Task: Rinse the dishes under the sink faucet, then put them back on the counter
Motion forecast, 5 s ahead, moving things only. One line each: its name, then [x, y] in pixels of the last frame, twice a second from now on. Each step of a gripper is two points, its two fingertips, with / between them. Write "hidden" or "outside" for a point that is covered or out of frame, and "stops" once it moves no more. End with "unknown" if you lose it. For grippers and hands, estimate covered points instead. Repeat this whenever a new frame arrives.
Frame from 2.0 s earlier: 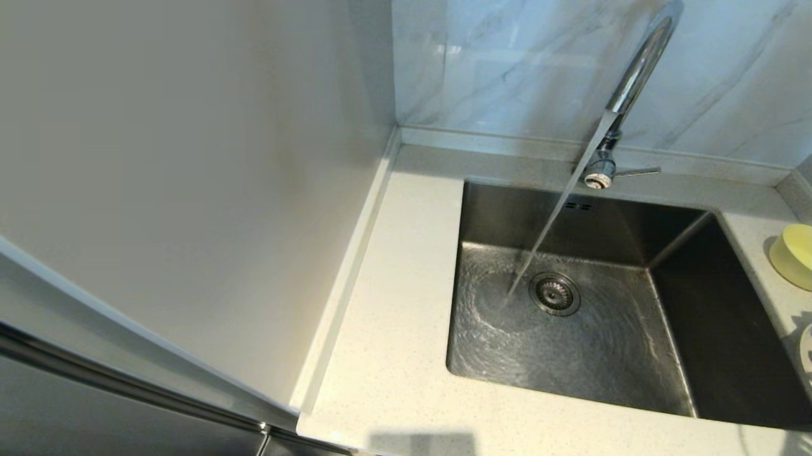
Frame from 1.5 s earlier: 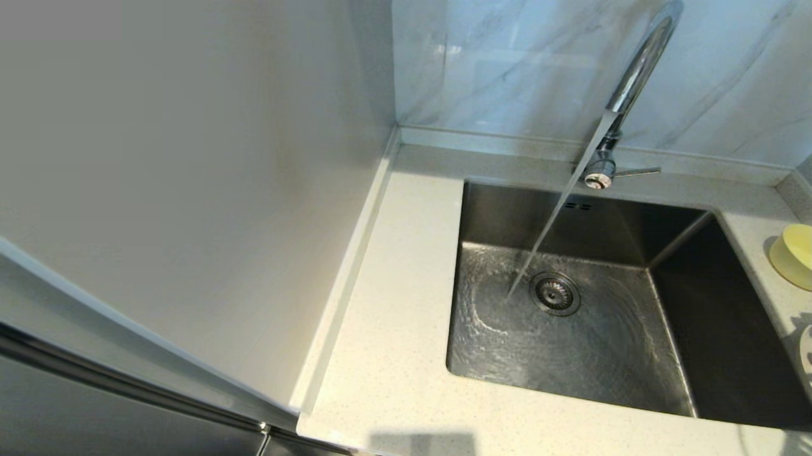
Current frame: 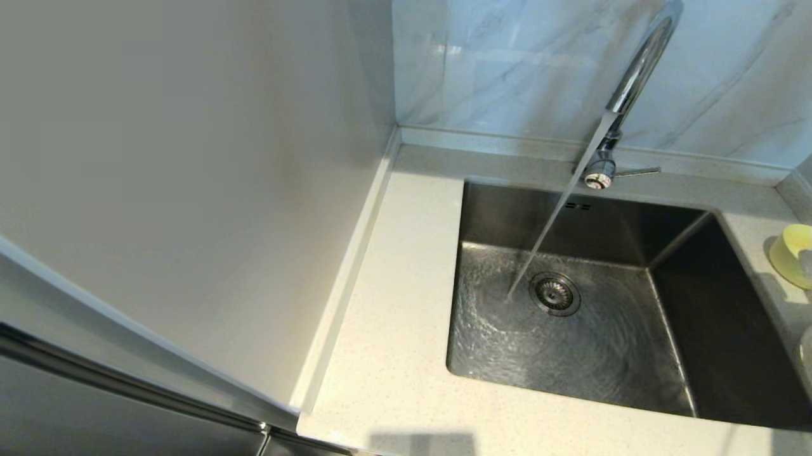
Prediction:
yellow bowl: [801, 257] [801, 257] [801, 257] [801, 257] [802, 254] [795, 232] [747, 240] [689, 255] [631, 270] [596, 263] [561, 256]
robot's right gripper: [803, 256]/outside [775, 248]/outside [756, 241]/outside [749, 243]/outside [761, 244]/[799, 238] [764, 232]/[766, 231] [743, 219]/[745, 219] [678, 237]/[679, 237] [610, 263]/[612, 262] [569, 256]/[570, 255] [538, 264]/[539, 263]

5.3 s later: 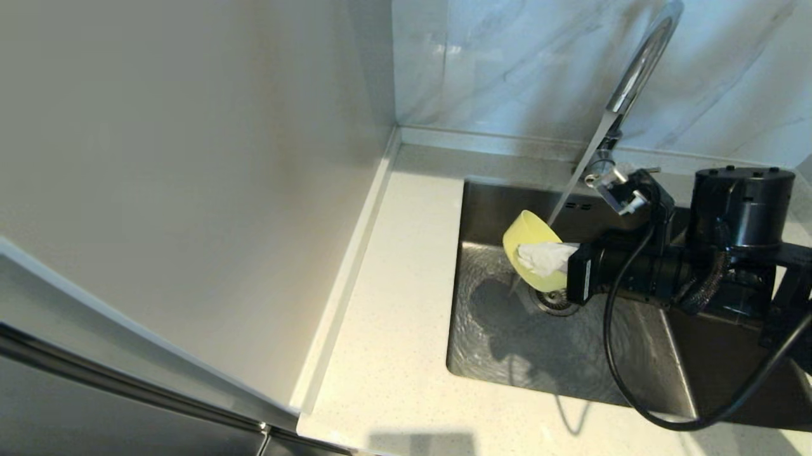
yellow bowl: [538, 251] [545, 223] [562, 217] [597, 256] [613, 243] [636, 213] [629, 214] [607, 211] [598, 208] [605, 199] [589, 199]
robot's right gripper: [521, 245]/[522, 244] [530, 216]/[531, 215] [546, 209]/[547, 208] [576, 252]/[577, 251] [605, 216]/[605, 217] [650, 168]/[649, 170] [641, 169]/[641, 171] [614, 167]/[614, 169] [608, 167]/[607, 168] [616, 162]/[616, 163] [600, 163]/[600, 164]

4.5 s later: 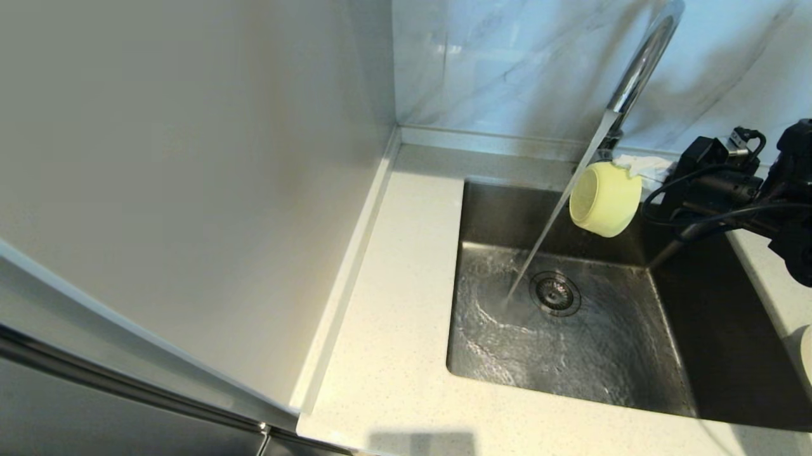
yellow bowl: [605, 199] [588, 199] [580, 199] [612, 208] [656, 224] [675, 242] [686, 260] [697, 279] [704, 269] [703, 258] [709, 259]
robot's right gripper: [616, 162]/[616, 163] [599, 162]/[598, 164] [588, 162]/[588, 163] [618, 169]/[617, 171] [647, 213]/[647, 213] [686, 237]/[687, 238] [690, 234]/[691, 234] [679, 276]/[680, 276] [680, 273]/[682, 273] [673, 267]/[674, 267] [679, 247]/[680, 247]

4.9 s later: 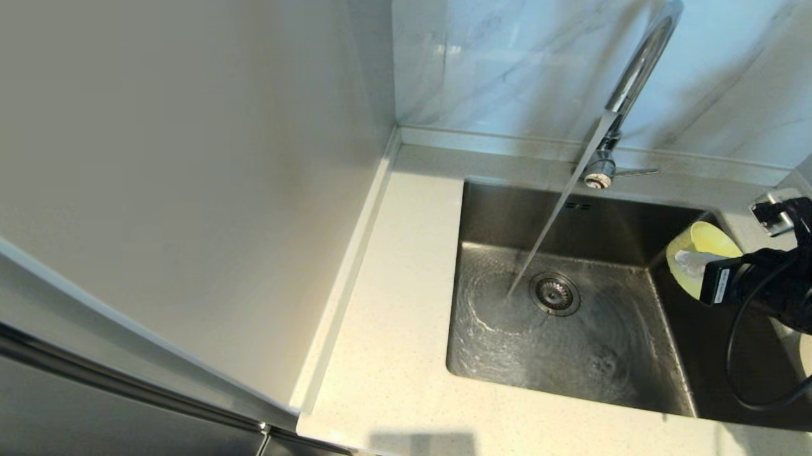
yellow bowl: [705, 261] [735, 243] [764, 226] [784, 217] [782, 227] [782, 234] stops
robot's right gripper: [678, 253]/[679, 253] [708, 204]/[709, 203] [735, 197]/[737, 197] [752, 213]/[754, 213] [749, 219]/[751, 219] [755, 222]/[757, 222] [739, 222]/[776, 217] [747, 199]/[809, 190] [762, 200]/outside [747, 201]/[749, 200] [671, 199]/[673, 199]

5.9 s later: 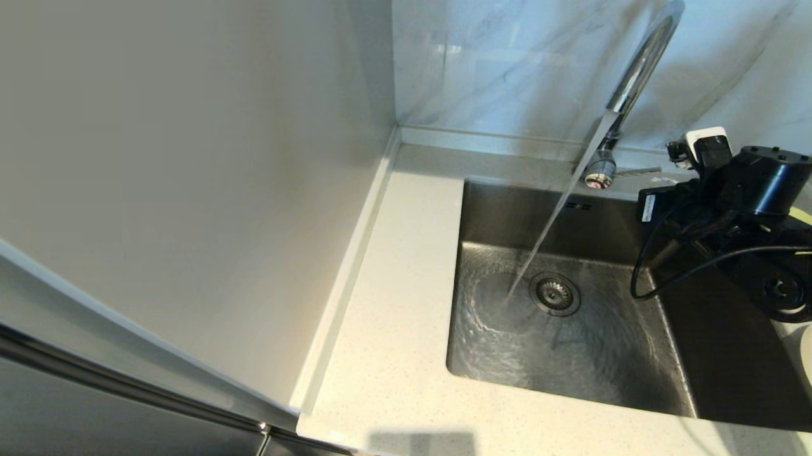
robot's right gripper: [653, 182]/[654, 182] [643, 171]/[645, 171] [635, 170]/[637, 170] [651, 174]/[652, 174] [641, 185]/[642, 185] [639, 181]/[641, 182] [639, 167]/[640, 168] [641, 166]/[642, 166] [672, 198]/[673, 199] [780, 192]/[782, 192] outside

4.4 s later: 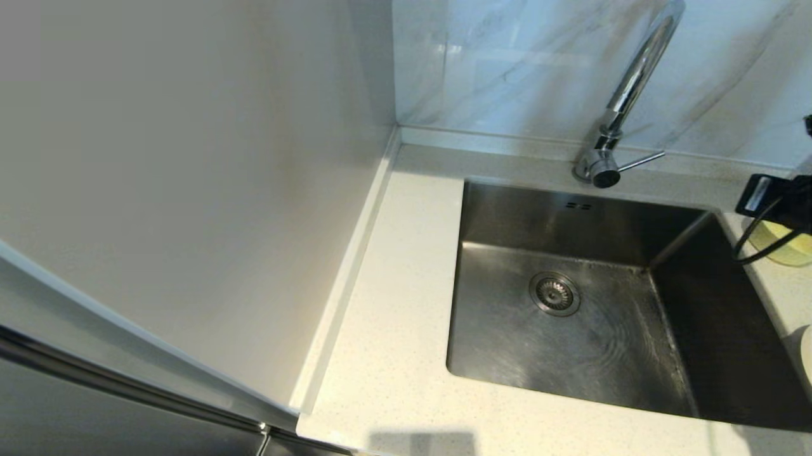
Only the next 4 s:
robot's right gripper: [752, 198]/[753, 199] outside outside outside outside stops

